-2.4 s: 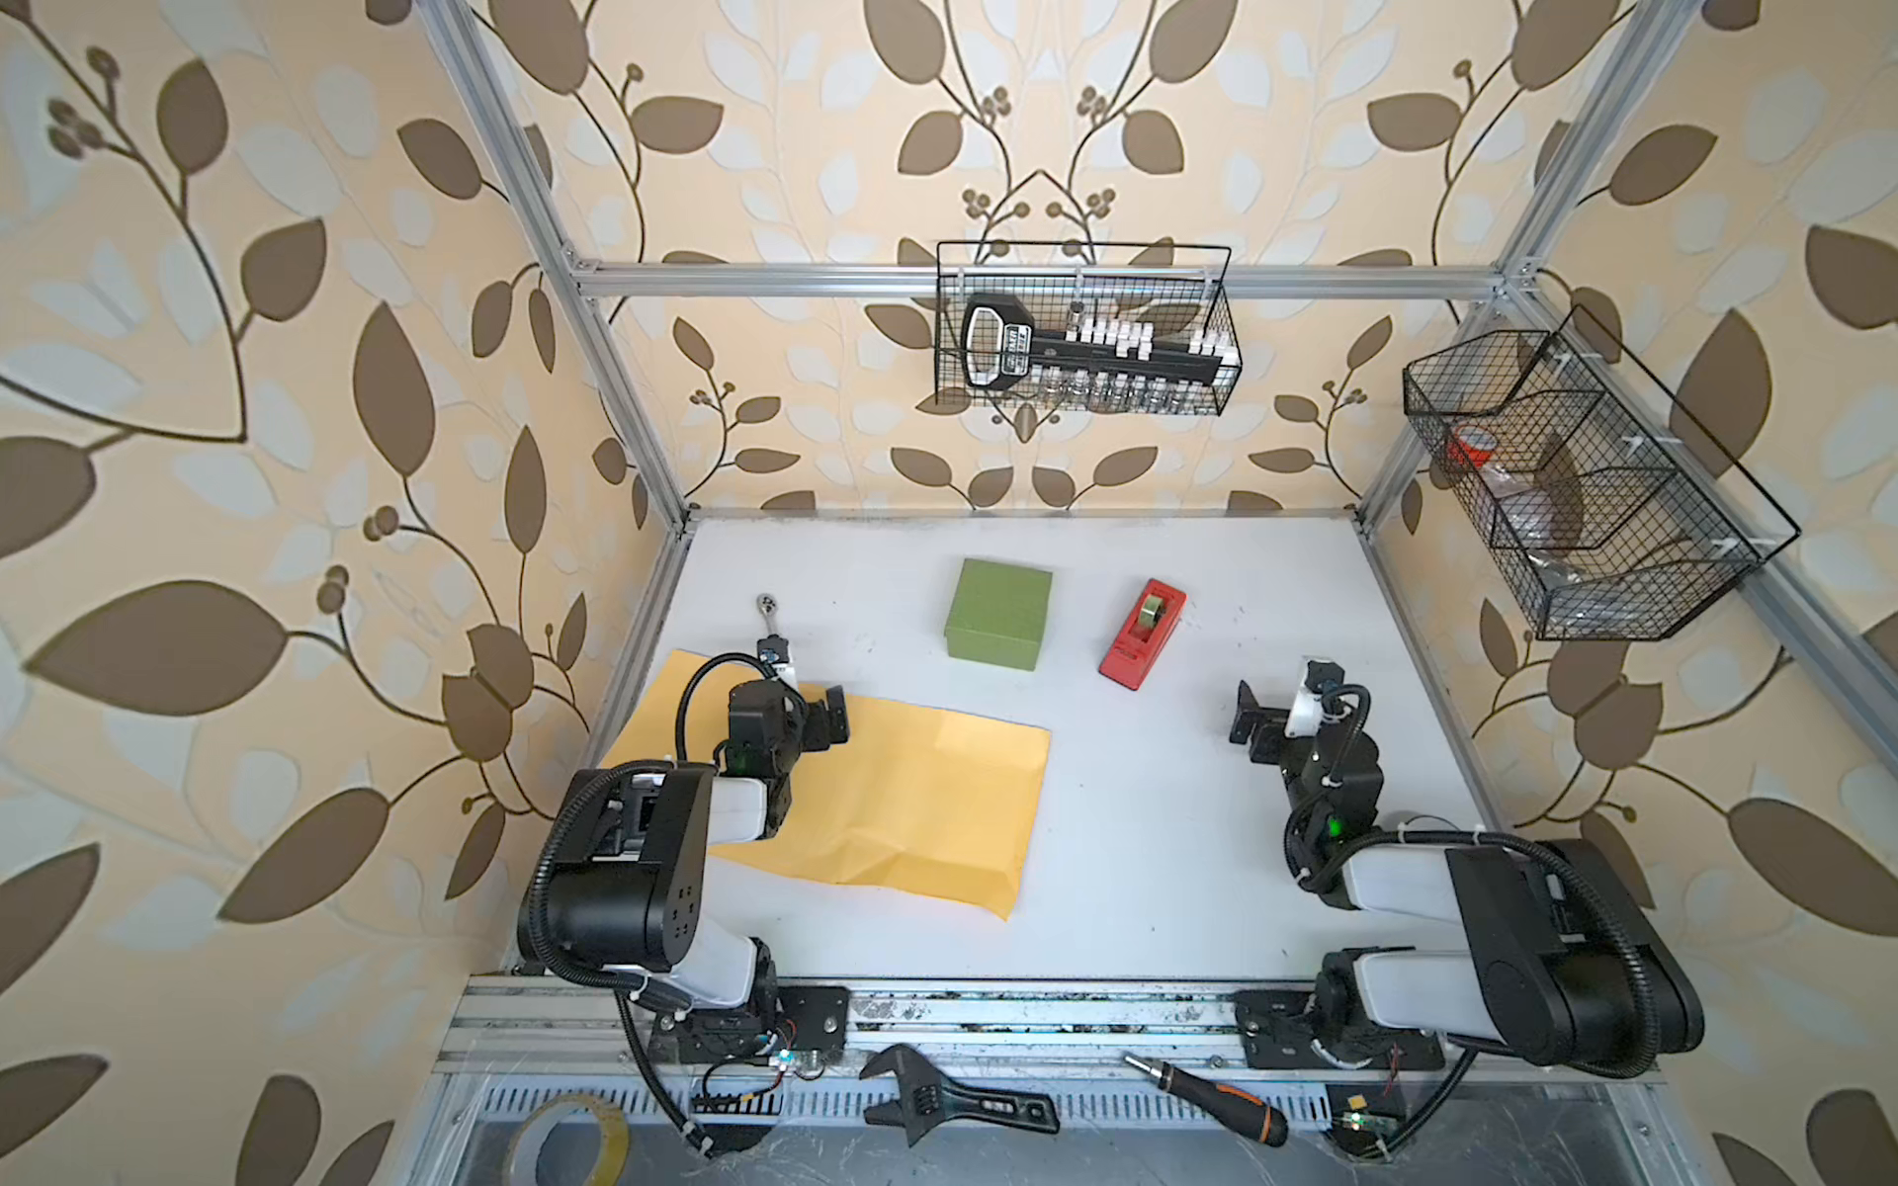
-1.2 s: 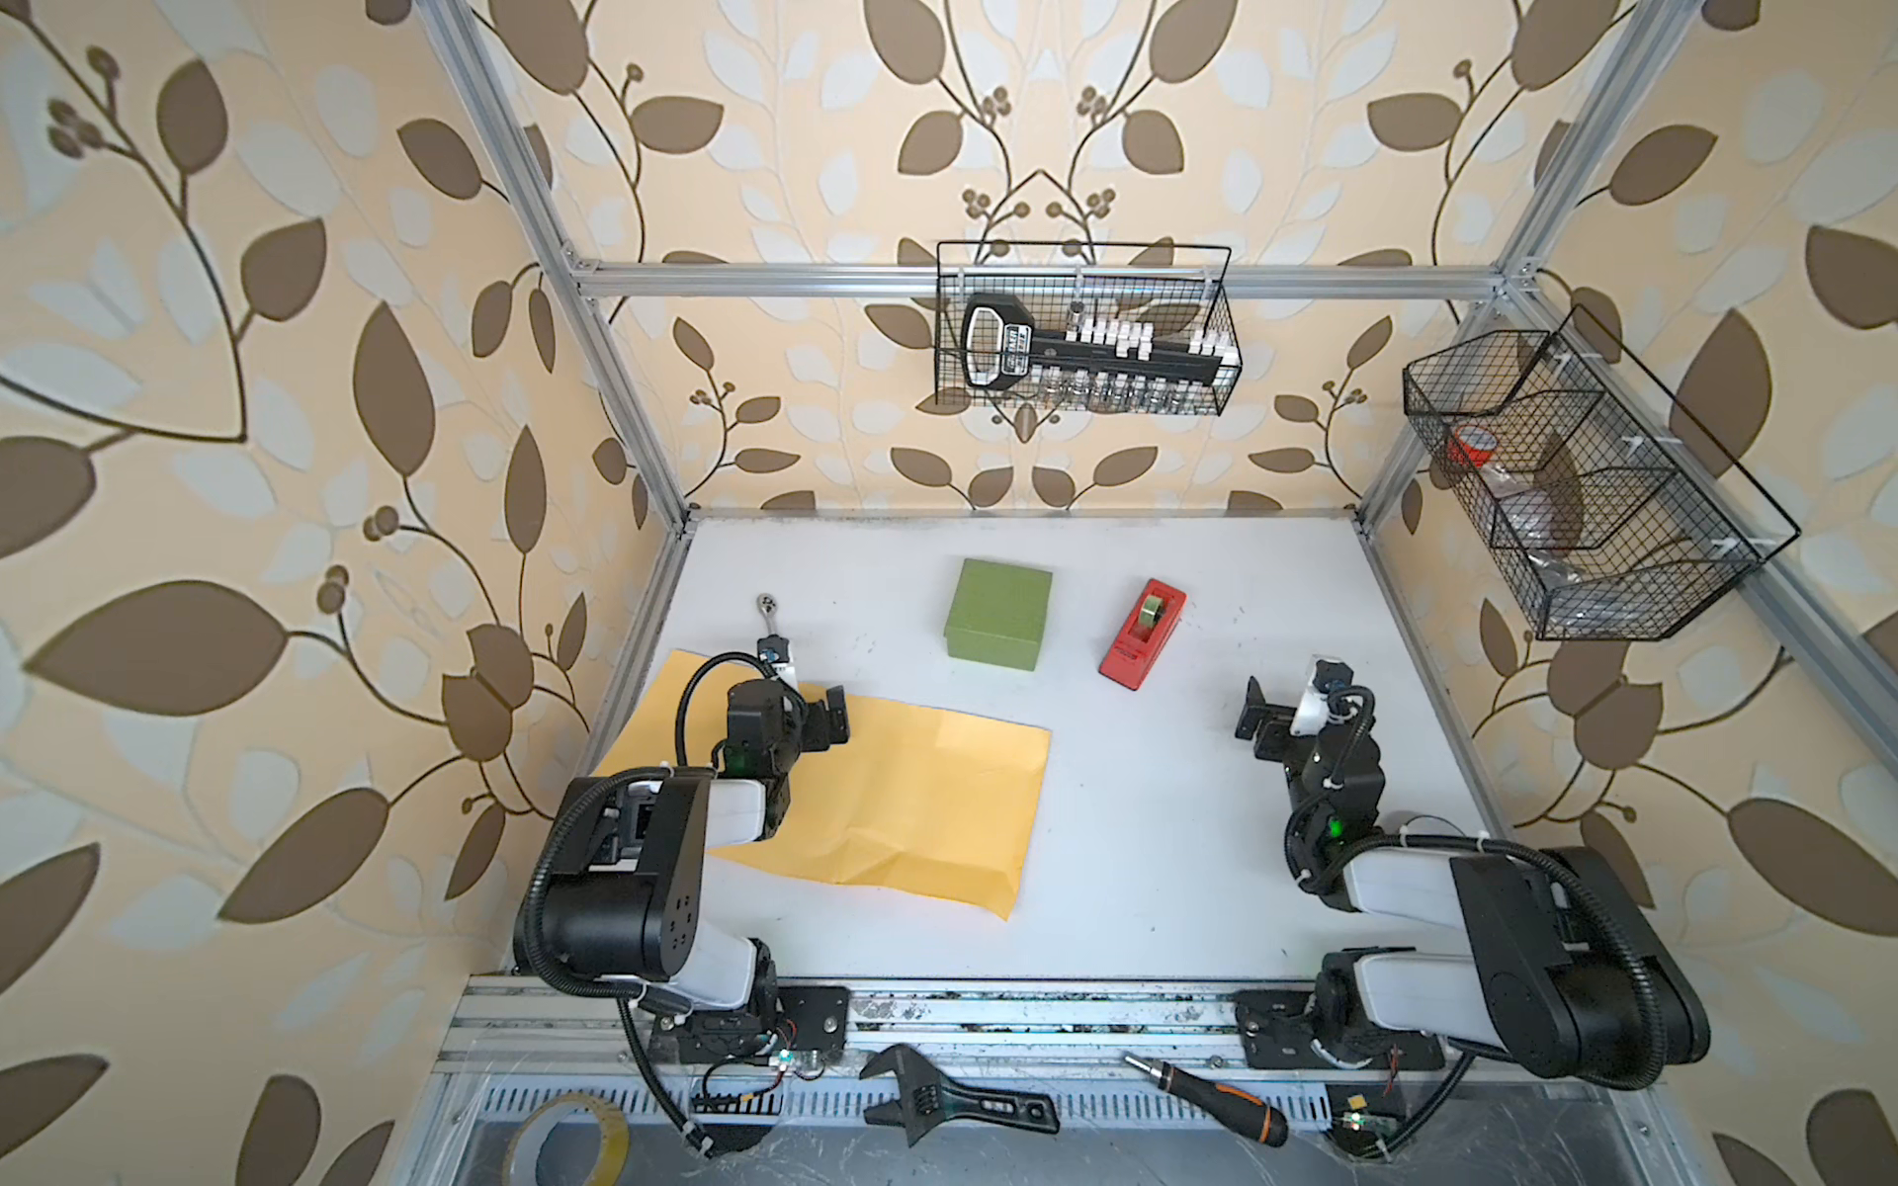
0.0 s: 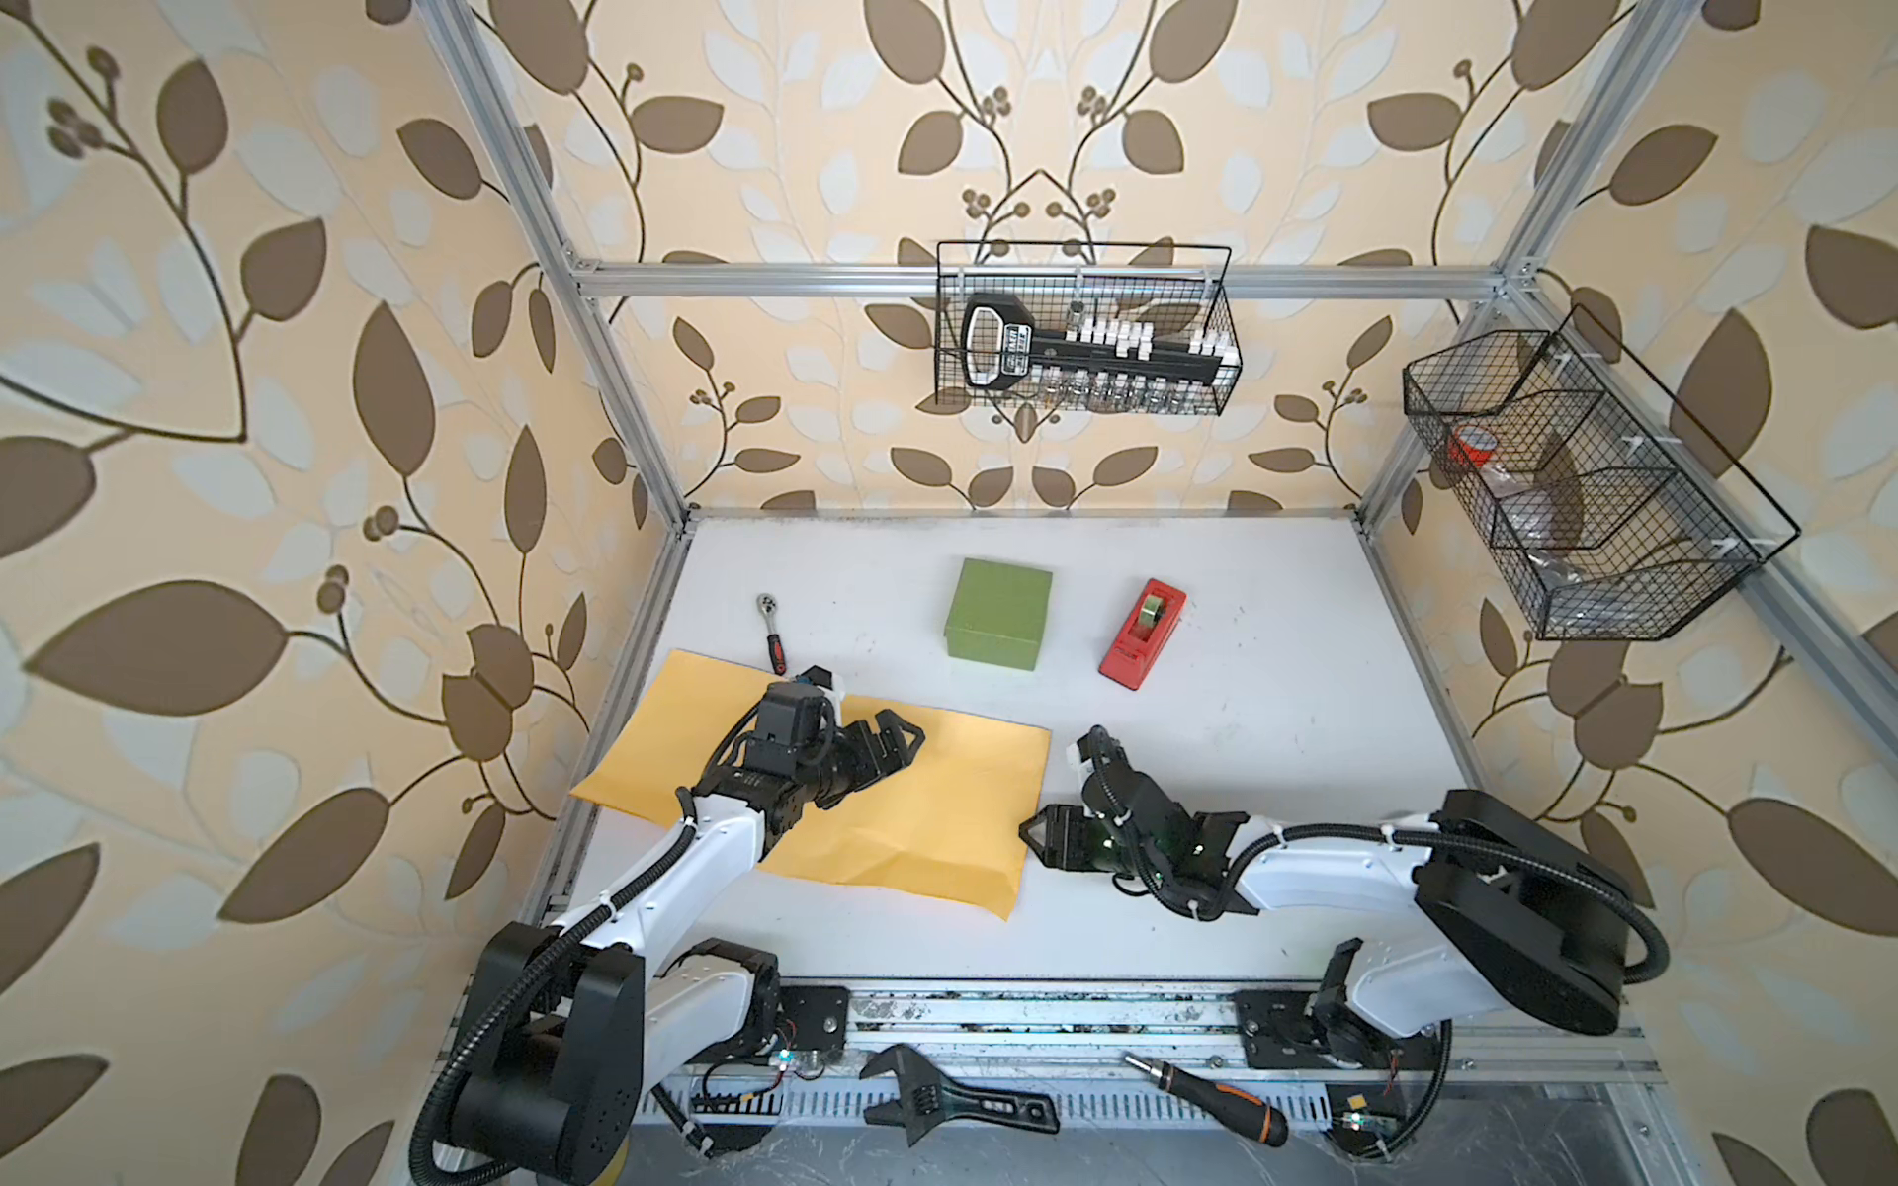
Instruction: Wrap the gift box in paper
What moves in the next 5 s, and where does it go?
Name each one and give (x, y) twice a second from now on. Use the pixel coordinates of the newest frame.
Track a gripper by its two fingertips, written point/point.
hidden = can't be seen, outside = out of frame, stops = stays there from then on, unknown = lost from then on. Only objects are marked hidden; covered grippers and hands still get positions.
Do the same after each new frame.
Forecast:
yellow-orange wrapping paper: (821, 780) (810, 774) (967, 788) (1027, 776) (1073, 768) (1065, 774) (1066, 779) (1079, 780) stops
left gripper: (922, 738)/(896, 715) (922, 738)/(893, 715) (928, 736)/(898, 715) (959, 767)/(932, 742) (986, 798)/(962, 768) (968, 757)/(942, 730) (972, 775)/(945, 746) (978, 738)/(954, 711) (971, 641)/(953, 614) (986, 605)/(966, 576) (983, 614)/(960, 582)
right gripper: (1020, 830)/(1041, 812) (1001, 828)/(1013, 818) (1163, 797)/(1175, 788) (1222, 793)/(1234, 784) (1265, 780)/(1281, 771) (1160, 786)/(1184, 769) (1145, 811)/(1171, 788) (1113, 759)/(1142, 740) (1032, 647)/(1055, 627) (1002, 611)/(1028, 588) (1004, 608)/(1033, 584)

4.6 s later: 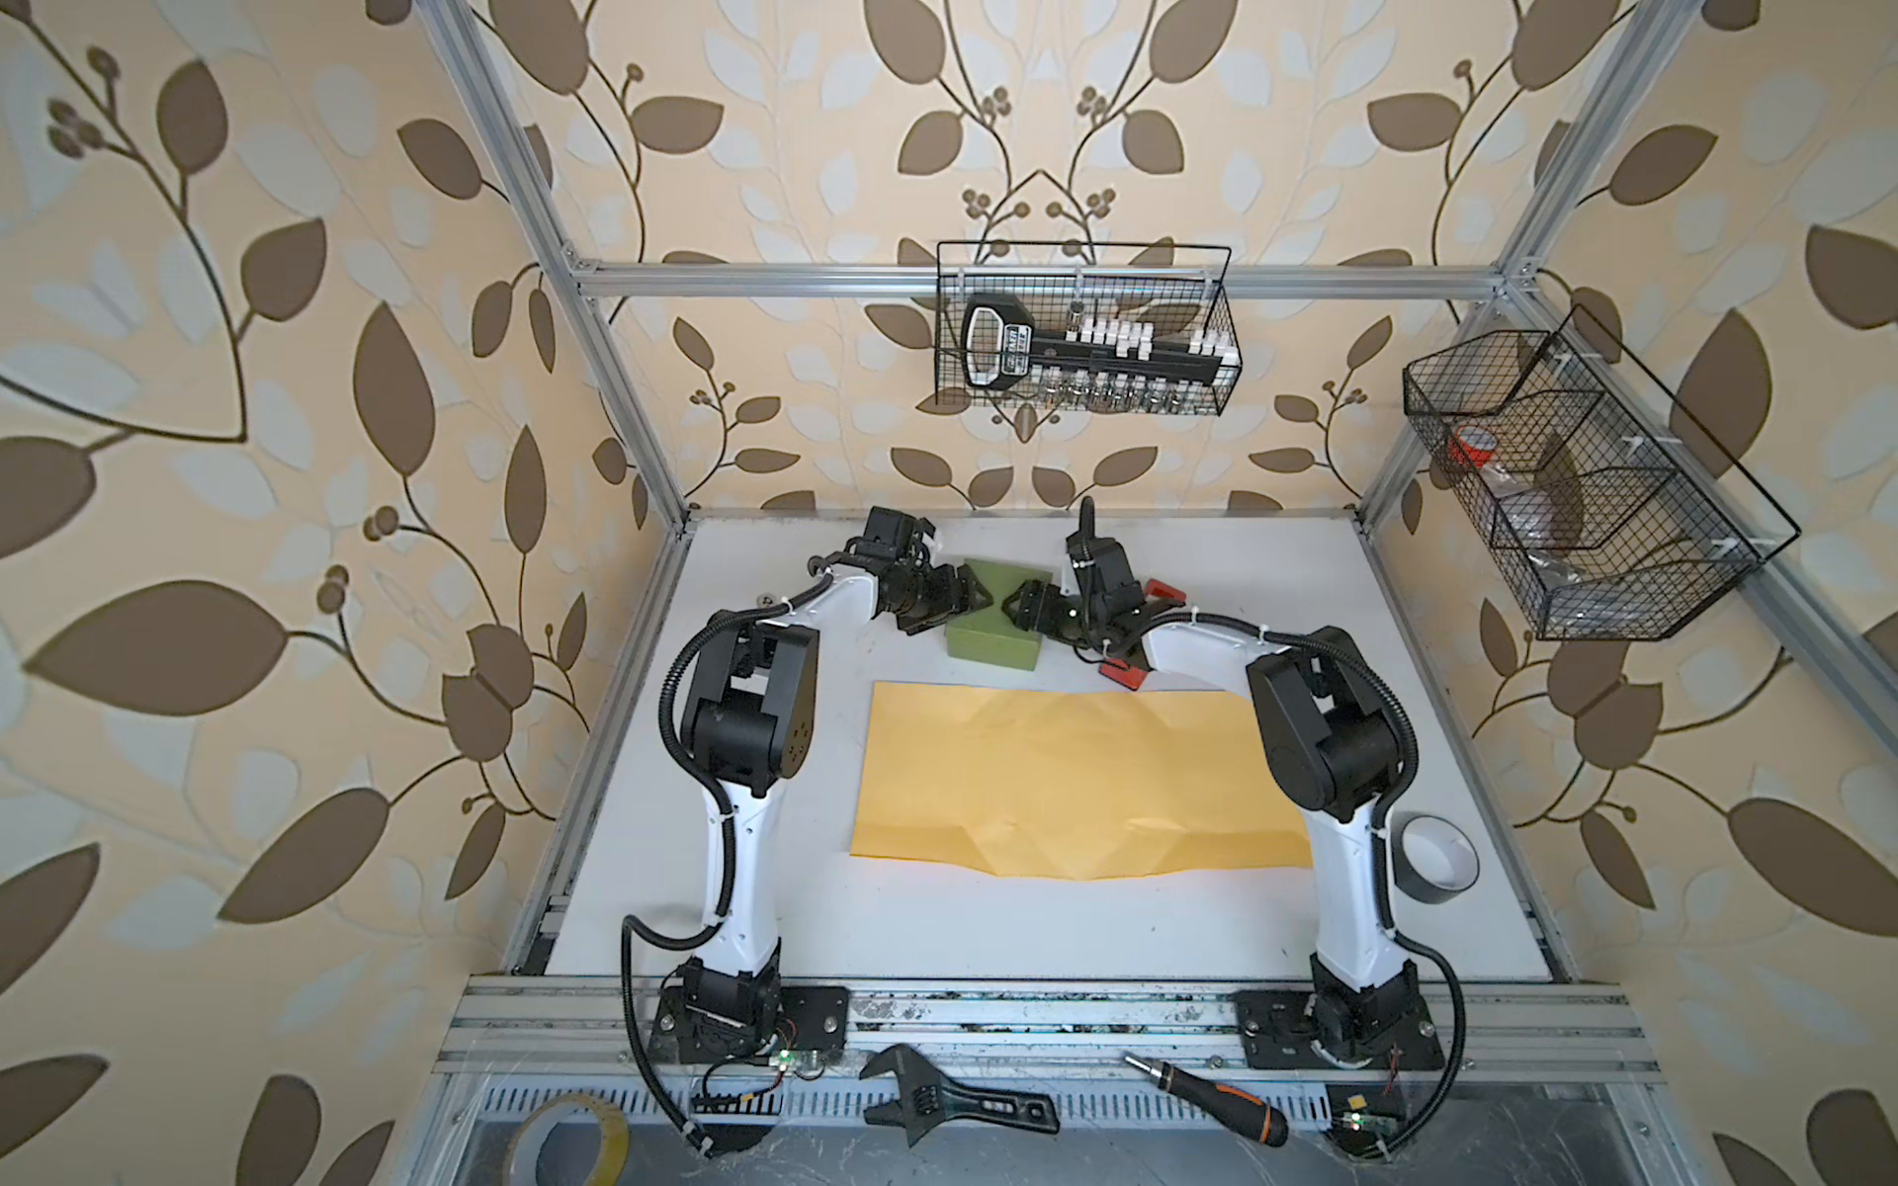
green gift box: (999, 614) (993, 620) (1023, 676) (1053, 731) (1074, 767) (1085, 773) (1091, 776) (1083, 774) (1044, 774) stops
left gripper: (991, 602)/(970, 572) (982, 617)/(958, 584) (1012, 665)/(990, 630) (1043, 713)/(1022, 675) (1064, 745)/(1042, 704) (1066, 760)/(1042, 715) (1036, 772)/(1008, 731) (963, 768)/(933, 735) (933, 738)/(901, 711) (1007, 775)/(974, 742) (1031, 786)/(993, 748)
right gripper: (999, 608)/(1026, 584) (1005, 608)/(1035, 584) (1037, 671)/(1069, 648) (1069, 733)/(1103, 712) (1091, 770)/(1126, 748) (1113, 756)/(1149, 734) (1143, 752)/(1179, 731) (1147, 786)/(1183, 766) (1131, 794)/(1167, 773) (1151, 789)/(1184, 768) (1157, 791)/(1190, 770)

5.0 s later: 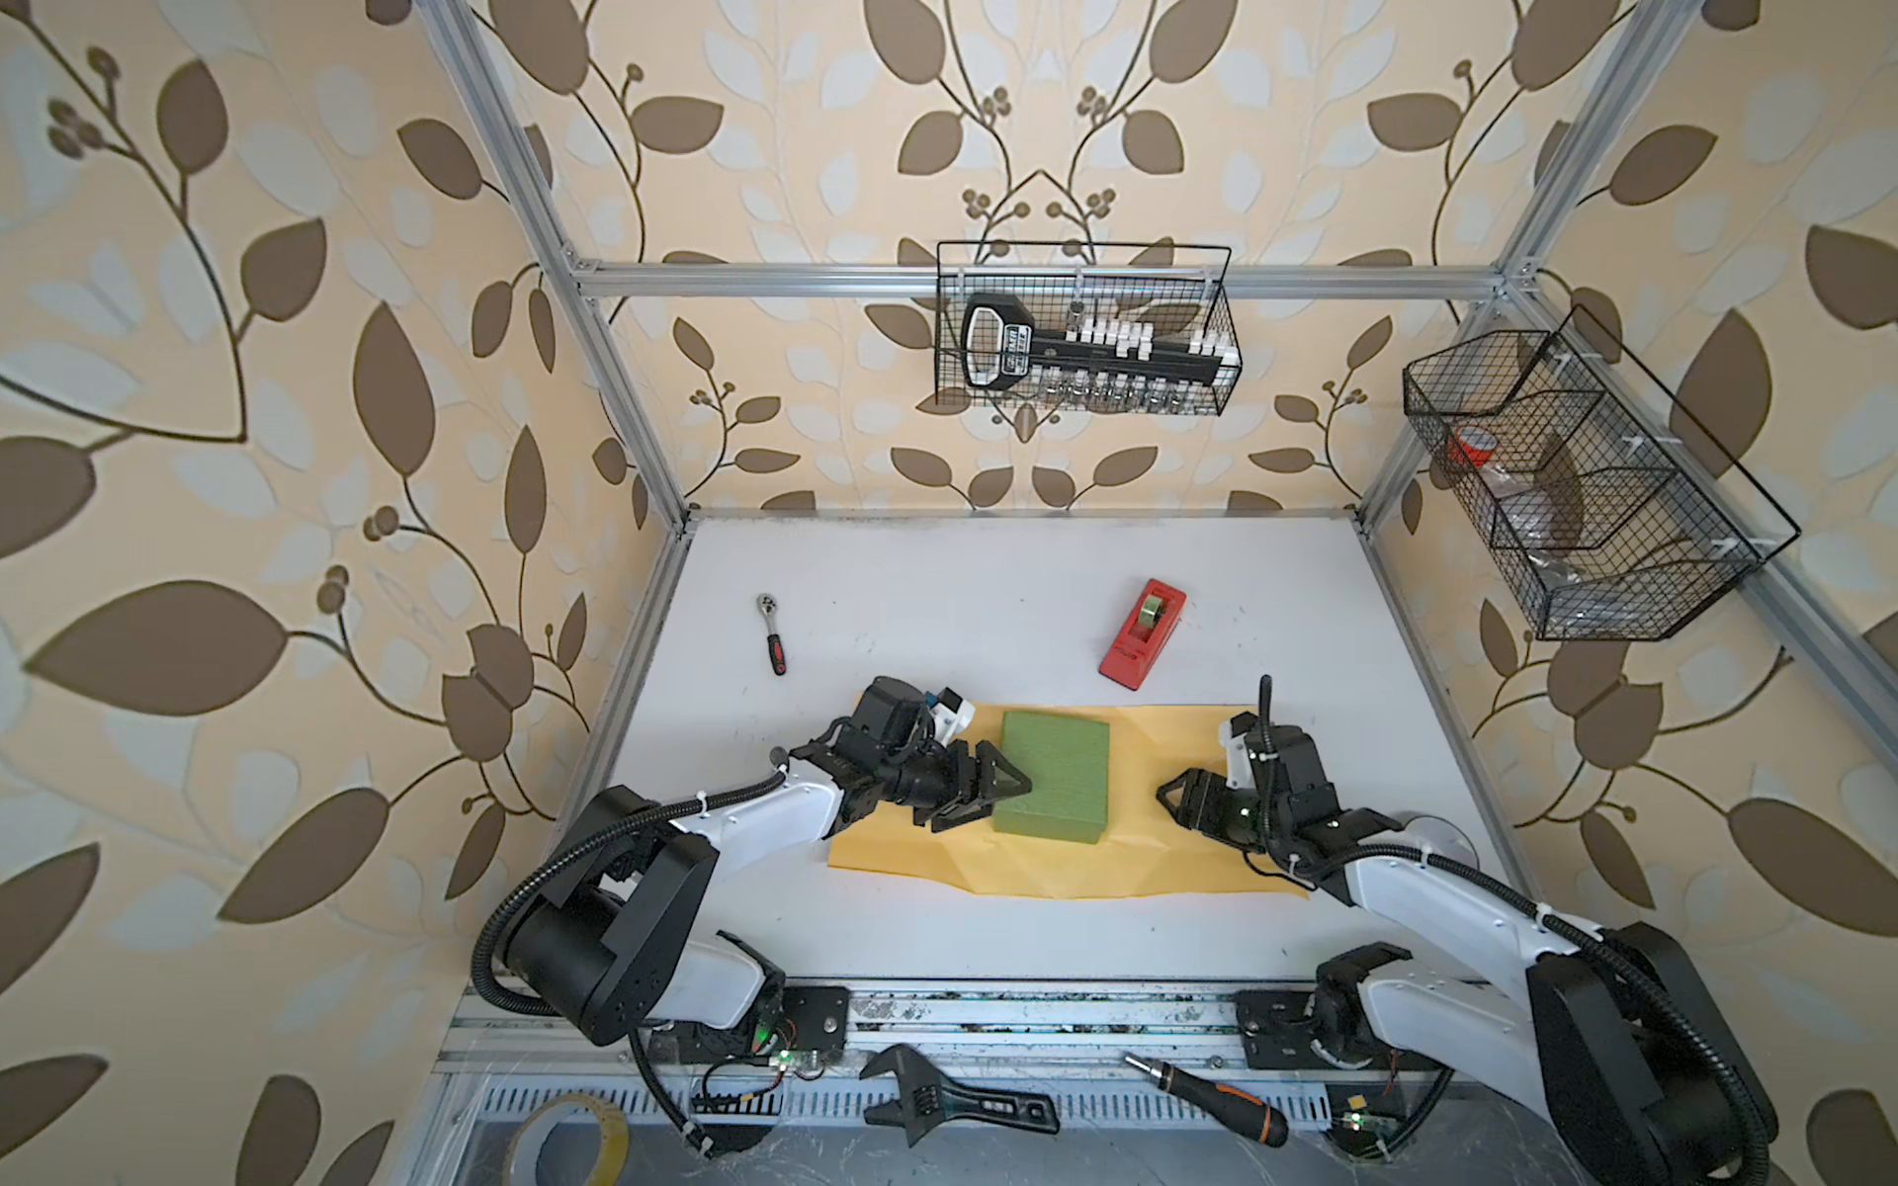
left gripper: (1032, 786)/(993, 747) (1023, 793)/(991, 754) (988, 757)/(955, 723) (962, 734)/(938, 704) (966, 735)/(940, 705) (1028, 759)/(995, 723) (1055, 757)/(1020, 716) (1039, 759)/(1009, 720) (1032, 751)/(1003, 712) (1087, 747)/(1056, 705) (1141, 743)/(1109, 699)
right gripper: (1157, 792)/(1189, 771) (1161, 782)/(1194, 762) (1160, 747)/(1192, 729) (1223, 728)/(1248, 707) (1233, 762)/(1260, 736) (1231, 765)/(1260, 738) (1231, 762)/(1260, 738) (1233, 773)/(1266, 749) (1253, 788)/(1272, 770) (1221, 769)/(1237, 754) (1185, 751)/(1200, 739)

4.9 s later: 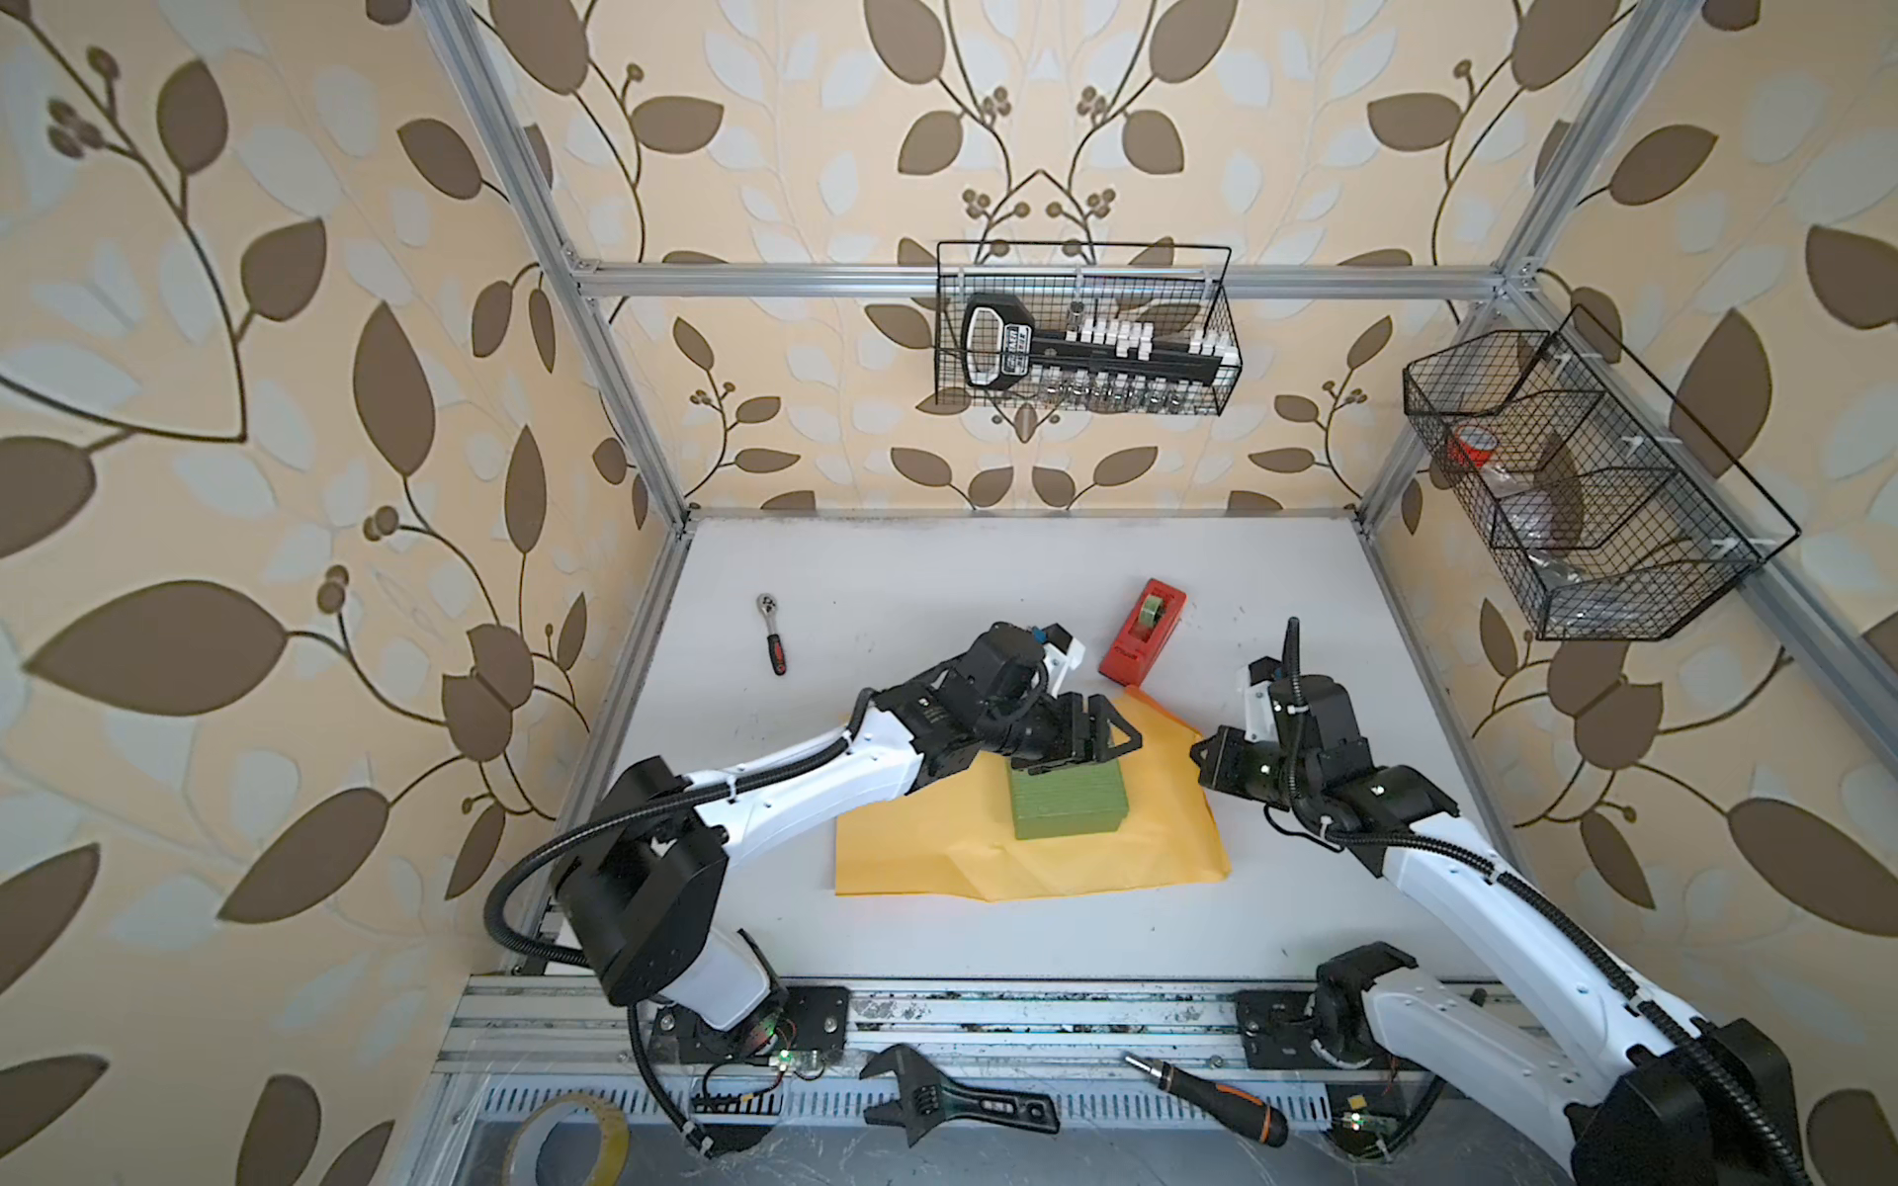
yellow-orange wrapping paper: (1032, 798) (1020, 798) (1020, 798) (1020, 798) (1020, 798) (1019, 796) (1018, 794) (1017, 792) (1010, 792) (1000, 792) (994, 792)
left gripper: (1139, 744)/(1106, 700) (1157, 732)/(1124, 694) (1152, 740)/(1117, 704) (1153, 725)/(1118, 691) (1158, 713)/(1123, 683) (1153, 712)/(1123, 686) (1145, 713)/(1122, 691) (1137, 714)/(1121, 696) (1103, 713)/(1090, 698) (1063, 712)/(1051, 699) (1039, 712)/(1027, 700)
right gripper: (1189, 750)/(1204, 738) (1157, 756)/(1171, 744) (1154, 754)/(1169, 742) (1144, 758)/(1161, 746) (1139, 761)/(1157, 750) (1135, 763)/(1157, 749) (1130, 764)/(1157, 748) (1125, 765)/(1157, 747) (1116, 757)/(1148, 740) (1107, 748)/(1137, 730) (1093, 745)/(1124, 726)

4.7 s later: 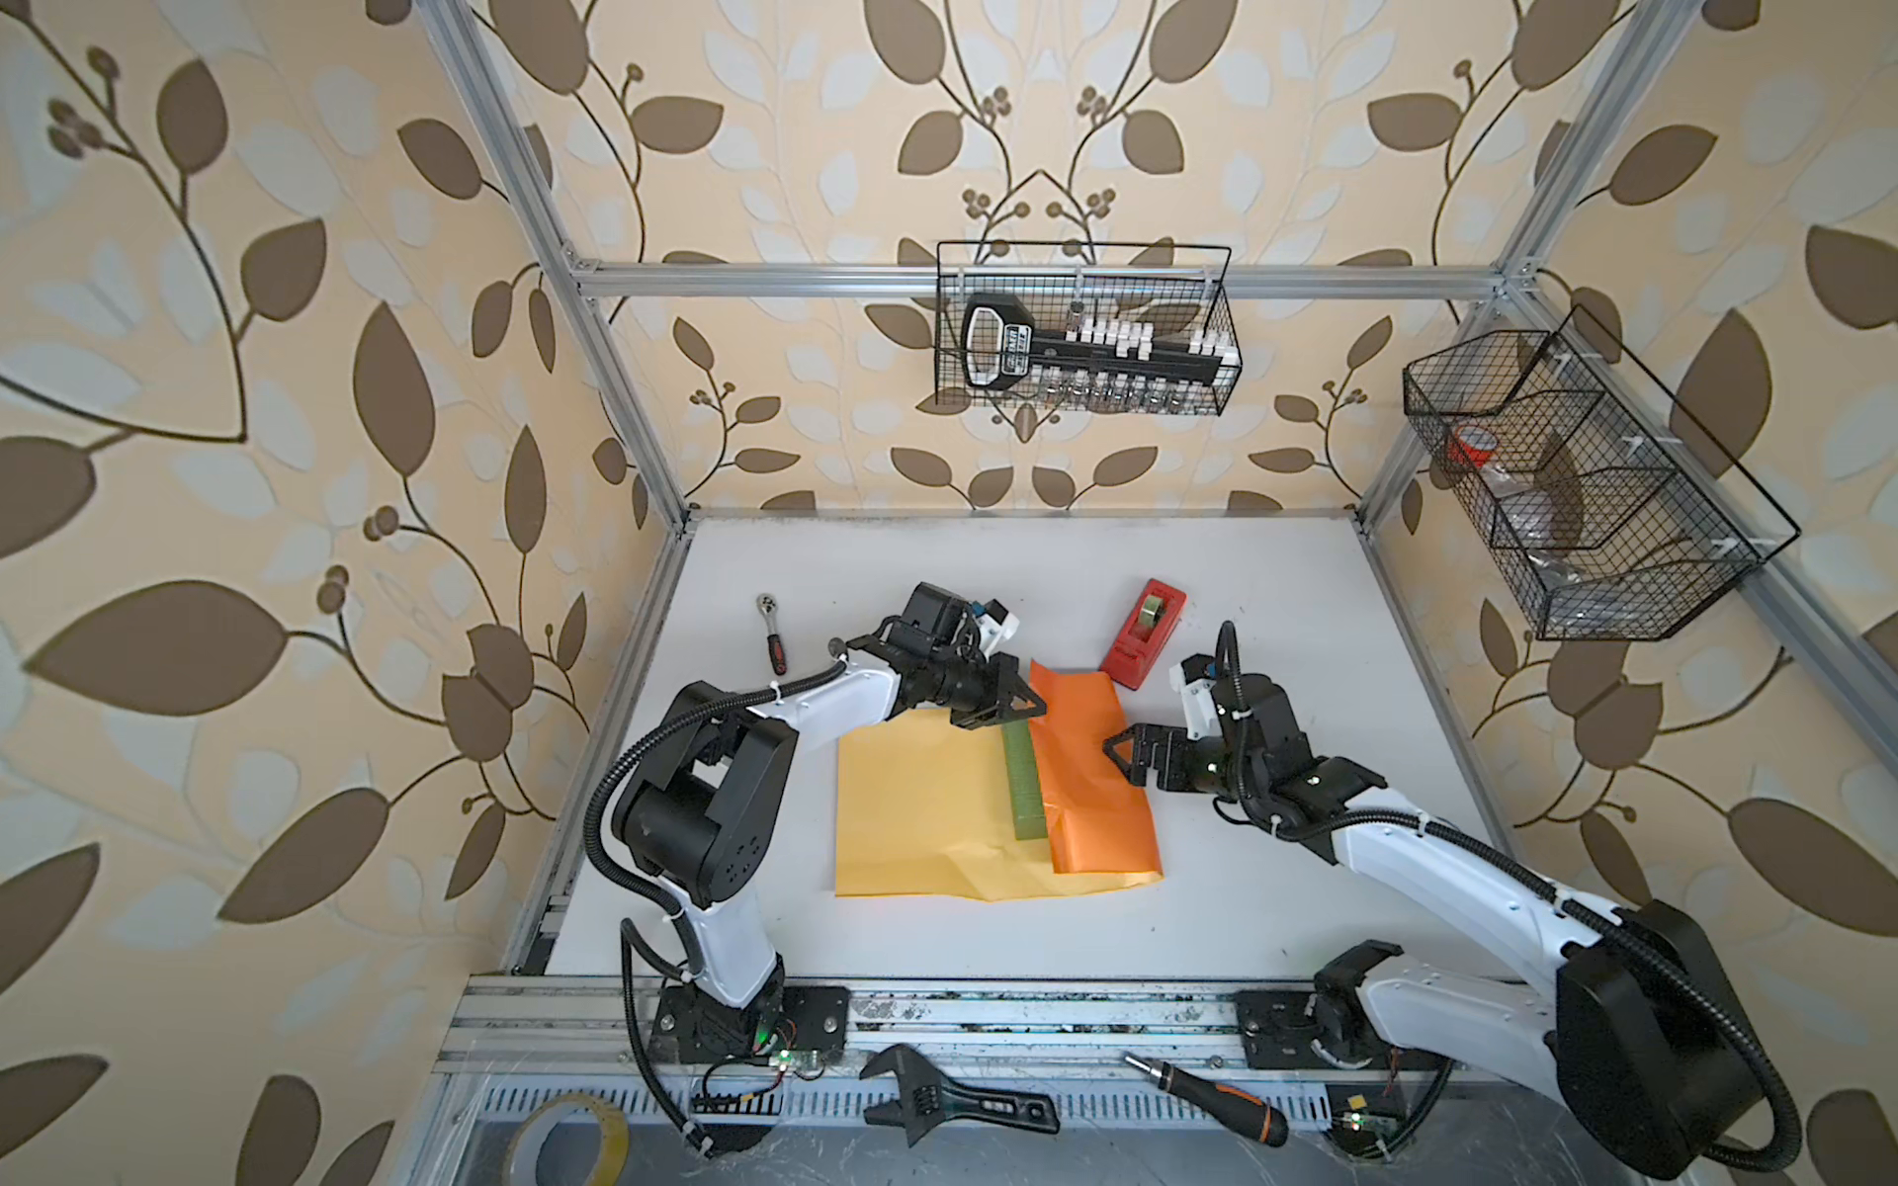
left gripper: (1047, 712)/(1035, 700) (1034, 712)/(1022, 700) (1024, 712)/(1012, 701) (1017, 715)/(1005, 703) (1035, 762)/(1008, 725) (1036, 769)/(1008, 728) (1037, 766)/(1006, 725) (1038, 765)/(1005, 723) (1038, 765)/(1005, 723) (1035, 762)/(1005, 722) (982, 774)/(960, 735)
right gripper: (1103, 744)/(1133, 726) (1087, 746)/(1118, 726) (1075, 751)/(1108, 730) (1071, 759)/(1103, 738) (1068, 759)/(1101, 738) (1071, 757)/(1105, 735) (1079, 752)/(1114, 729) stops

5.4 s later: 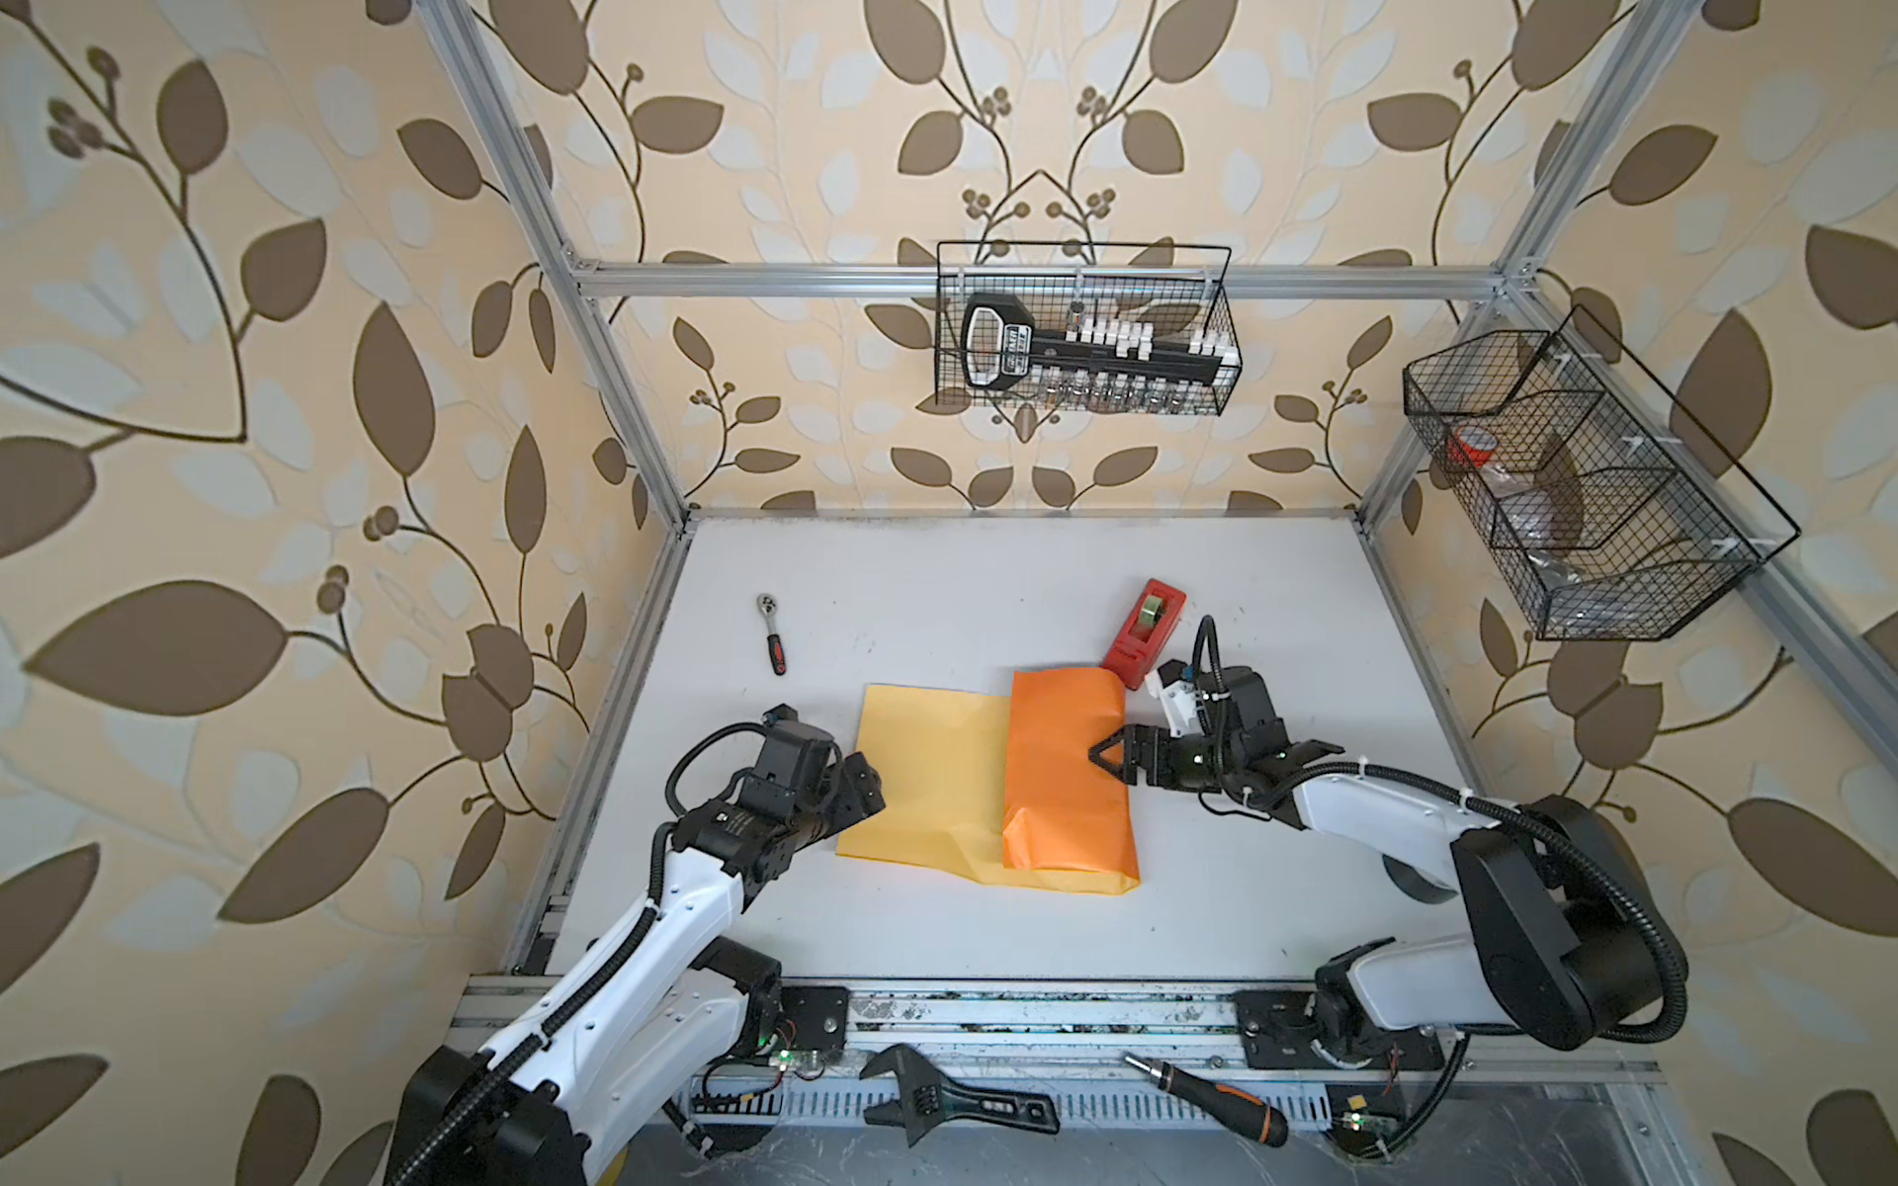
yellow-orange wrapping paper: (993, 780) (993, 780) (996, 777) (996, 777) (1002, 774) (1029, 774) (1041, 774) stops
left gripper: (881, 804)/(869, 765) (896, 812)/(875, 780) (902, 777)/(875, 753) (881, 768)/(863, 759) (875, 765)/(866, 759) (922, 747)/(914, 738) (955, 750)/(949, 738) (978, 754)/(972, 740) (1011, 760)/(1007, 747) (1027, 760)/(1024, 747) (1020, 750)/(1017, 735)

